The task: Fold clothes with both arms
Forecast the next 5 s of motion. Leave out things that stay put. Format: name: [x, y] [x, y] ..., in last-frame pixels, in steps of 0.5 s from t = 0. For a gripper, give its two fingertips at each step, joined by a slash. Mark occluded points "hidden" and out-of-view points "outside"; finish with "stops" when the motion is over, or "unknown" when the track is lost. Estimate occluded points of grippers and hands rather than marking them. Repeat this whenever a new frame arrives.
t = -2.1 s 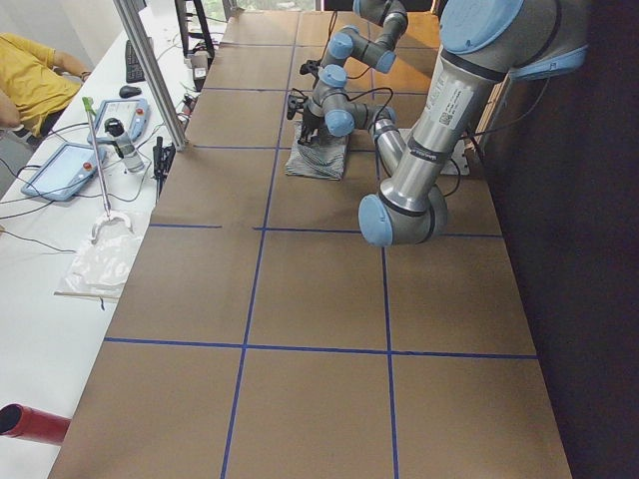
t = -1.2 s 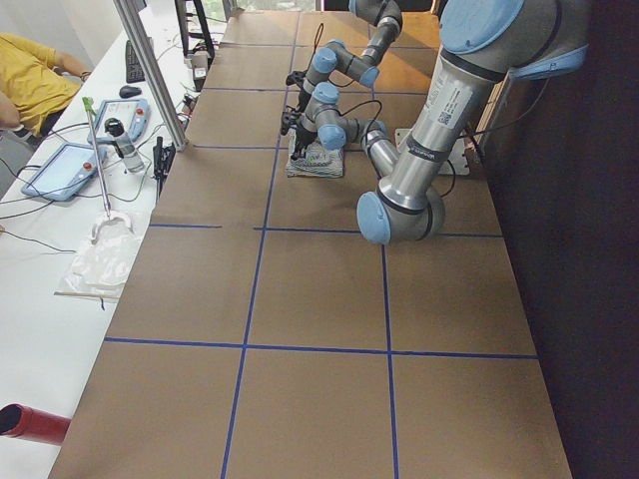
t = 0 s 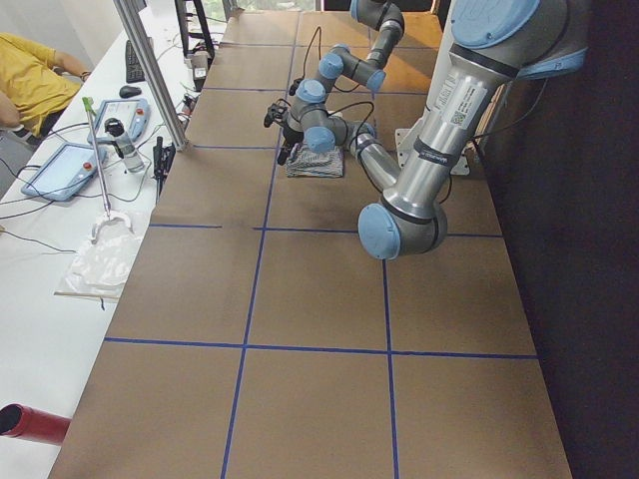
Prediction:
robot's left gripper: [280, 164]/[289, 147] [280, 164]/[289, 147] [282, 166]/[289, 148] [292, 171]/[297, 153] [295, 174]/[298, 158] [280, 182]/[284, 166] [257, 191]/[263, 176] [259, 182]/[268, 166] [283, 181]/[294, 162] [287, 184]/[299, 165] [285, 212]/[295, 193]
robot's right gripper: [298, 134]/[307, 123] [295, 135]/[303, 122] [276, 123]/[284, 110] [267, 113]/[276, 100] [267, 111]/[276, 99] [267, 111]/[276, 99] [268, 111]/[277, 98] [275, 100]/[281, 87] [302, 57]/[303, 45] [326, 22]/[322, 12] [343, 18]/[340, 8]

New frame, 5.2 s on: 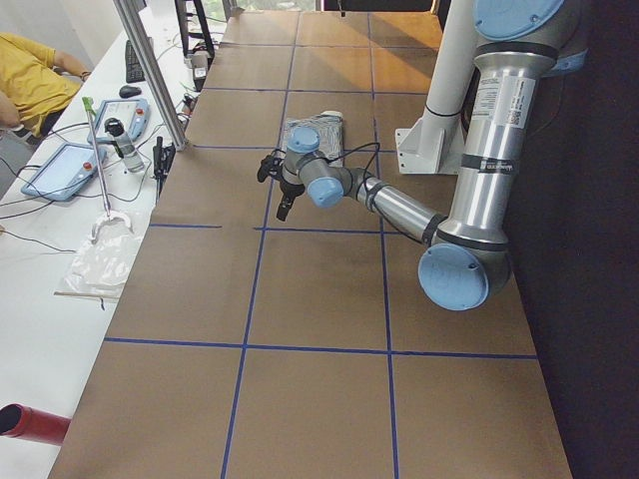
robot's left gripper: [282, 221]/[292, 200] [276, 292]/[289, 265] [282, 336]/[289, 303] [275, 342]/[289, 310] [274, 346]/[289, 314] [279, 347]/[294, 314] [288, 347]/[302, 314] stops

